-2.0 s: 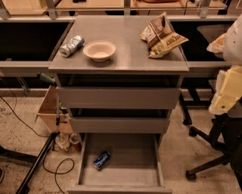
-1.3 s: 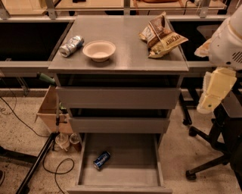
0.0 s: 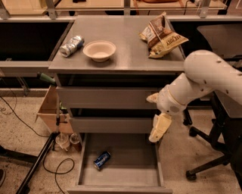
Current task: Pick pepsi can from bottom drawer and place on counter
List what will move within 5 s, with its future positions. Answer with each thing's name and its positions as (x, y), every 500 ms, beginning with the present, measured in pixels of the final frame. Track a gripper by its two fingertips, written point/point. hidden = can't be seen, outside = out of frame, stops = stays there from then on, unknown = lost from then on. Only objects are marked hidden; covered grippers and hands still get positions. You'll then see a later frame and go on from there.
robot gripper: (152, 141)/(147, 99) (136, 152)/(130, 113) (127, 160)/(121, 122) (122, 164)/(116, 128) (118, 165)/(110, 130) (110, 169)/(99, 136) (102, 174)/(88, 144) (102, 174)/(88, 143) (103, 172)/(91, 142) (104, 170)/(92, 141) (105, 169)/(93, 143)

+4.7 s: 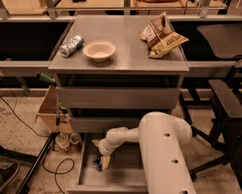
blue pepsi can: (102, 160) (102, 160) (102, 160) (102, 160) (102, 161) (102, 163) (103, 165) (108, 162) (112, 158) (113, 155) (119, 149)
robot gripper: (104, 169)/(92, 141) (105, 168)/(94, 143) (106, 171)/(95, 146) (107, 174)/(96, 150) (105, 173)/(96, 153) (103, 172)/(97, 156) (103, 172)/(99, 159) (107, 169)/(104, 156) (112, 165)/(108, 152) (113, 163)/(109, 149) (118, 157)/(114, 142)

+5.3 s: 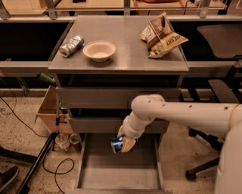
blue pepsi can: (124, 143) (130, 128) (132, 124) (135, 112) (139, 91) (143, 71) (149, 54) (152, 44) (147, 43) (142, 43) (138, 47)
robot gripper: (123, 152)/(118, 136) (129, 137)/(124, 122) (131, 132)/(126, 117) (134, 120)/(129, 105) (139, 100)/(133, 84) (142, 80)/(138, 65) (147, 63)/(144, 48) (148, 53)/(148, 38) (142, 51)/(144, 36) (137, 50)/(140, 36) (132, 53)/(136, 39)

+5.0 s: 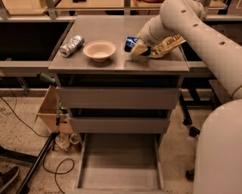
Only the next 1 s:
robot gripper: (132, 53)/(136, 39) (132, 55)/(137, 36) (130, 61)/(140, 27)

